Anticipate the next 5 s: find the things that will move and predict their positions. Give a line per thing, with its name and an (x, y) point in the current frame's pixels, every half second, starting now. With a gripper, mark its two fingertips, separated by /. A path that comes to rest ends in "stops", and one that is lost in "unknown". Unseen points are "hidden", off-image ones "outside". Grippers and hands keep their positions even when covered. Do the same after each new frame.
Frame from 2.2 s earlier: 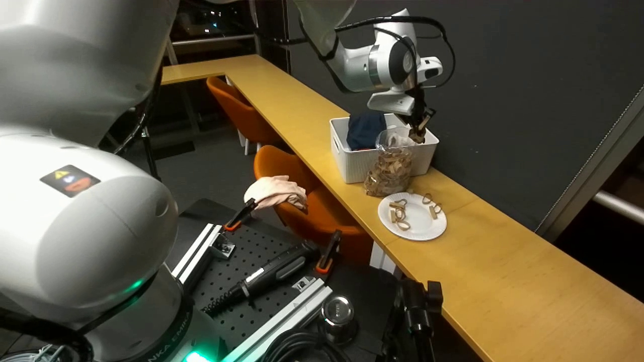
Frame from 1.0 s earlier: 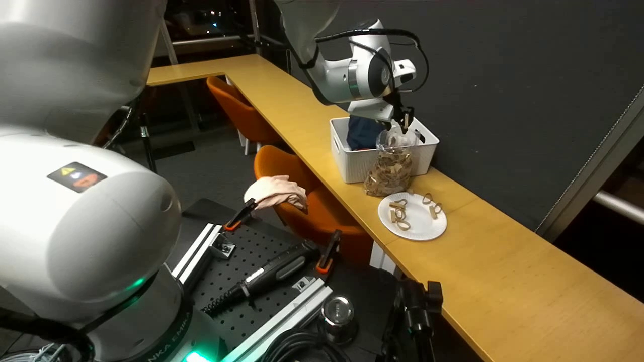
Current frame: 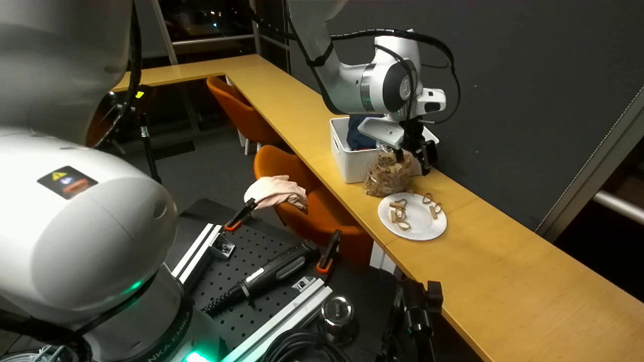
bunch of tan rubber bands: (401, 220) (401, 220) (401, 220) (401, 220) (401, 220) (401, 220) (400, 220) (399, 217) (399, 215) (403, 207) (413, 181)
tan rubber band: (394, 214) (394, 214) (394, 214) (394, 214) (394, 214) (394, 214) (394, 214) (394, 213) (393, 212) (397, 205) (406, 181)
gripper: (426, 174)/(402, 162) (414, 199)/(395, 184) (411, 214)/(393, 199) (417, 223)/(400, 207) (408, 221)/(394, 204) (407, 221)/(395, 204) (405, 224)/(394, 207) (404, 219)/(398, 210) (402, 214)/(401, 213) (403, 208)/(402, 207) (417, 183)/(416, 183)

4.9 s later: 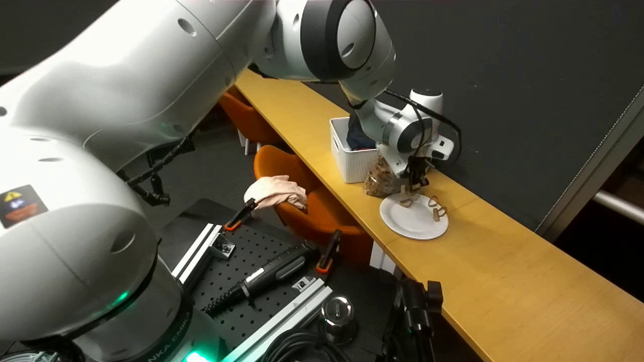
bunch of tan rubber bands: (411, 190) (418, 156) (411, 135) (395, 136) (394, 150) (394, 155) (394, 155) (394, 155) hidden hidden hidden
tan rubber band: (404, 190) (411, 173) (408, 211) stops
gripper: (413, 191)/(412, 190) (423, 154)/(423, 154) (410, 131)/(409, 130) (394, 132)/(393, 131) (400, 136)/(391, 129) (415, 134)/(397, 122) (450, 154)/(428, 143) (465, 190)/(443, 177) (450, 200)/(430, 187) (454, 210)/(435, 197) (453, 212)/(433, 199)

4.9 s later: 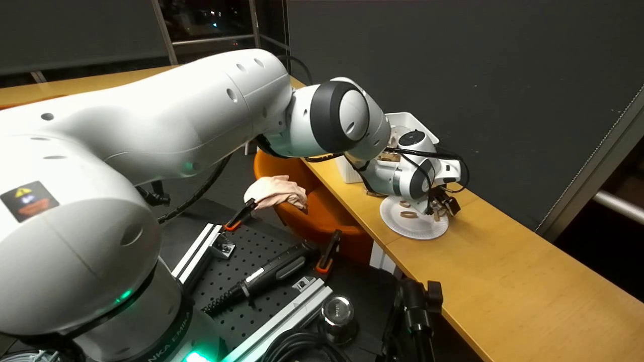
bunch of tan rubber bands: (438, 208) (438, 208) (438, 208) (437, 210) (435, 211) (429, 210) (429, 203) (435, 188) (435, 158) (416, 136) (399, 138)
gripper: (452, 213)/(433, 200) (451, 210)/(432, 197) (446, 211)/(427, 198) (444, 213)/(427, 202) (439, 213)/(432, 208) (432, 210)/(431, 210) (430, 204)/(430, 203) (435, 191)/(435, 190) (436, 162)/(435, 162) (417, 136)/(417, 136) (400, 134)/(398, 133)

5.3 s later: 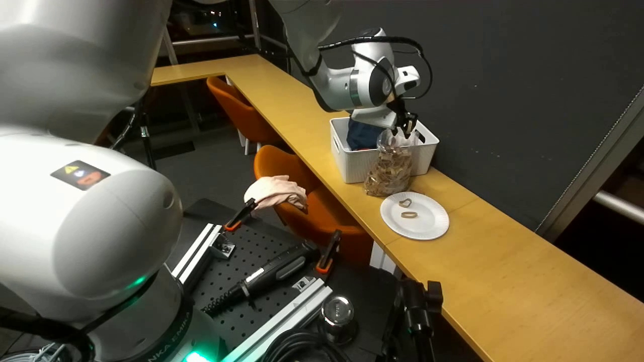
gripper: (408, 136)/(396, 134) (420, 136)/(397, 131) (424, 154)/(400, 146) (419, 176)/(396, 166) (428, 199)/(407, 187) (424, 210)/(406, 196) (416, 213)/(400, 198) (417, 218)/(402, 202) (417, 217)/(402, 202) (414, 213)/(405, 204) (411, 208)/(410, 207)

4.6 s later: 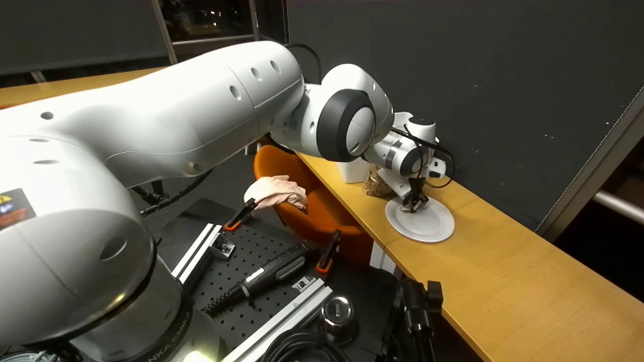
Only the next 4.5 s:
tan rubber band: (408, 207) (412, 202) (418, 194) (422, 169) (406, 141) (392, 135) (394, 140) (395, 145) (395, 148) (395, 151)
tan rubber band: (408, 210) (412, 204) (418, 196) (422, 170) (406, 142) (392, 136) (394, 141) (395, 146) (395, 149) (395, 152)
gripper: (413, 212)/(406, 205) (411, 208)/(410, 207) (419, 197)/(418, 196) (426, 169)/(425, 169) (406, 136)/(405, 136) (393, 134)/(392, 134) (398, 137)/(398, 137) (404, 143)/(400, 141) (416, 141)/(400, 135) (420, 131)/(398, 125)

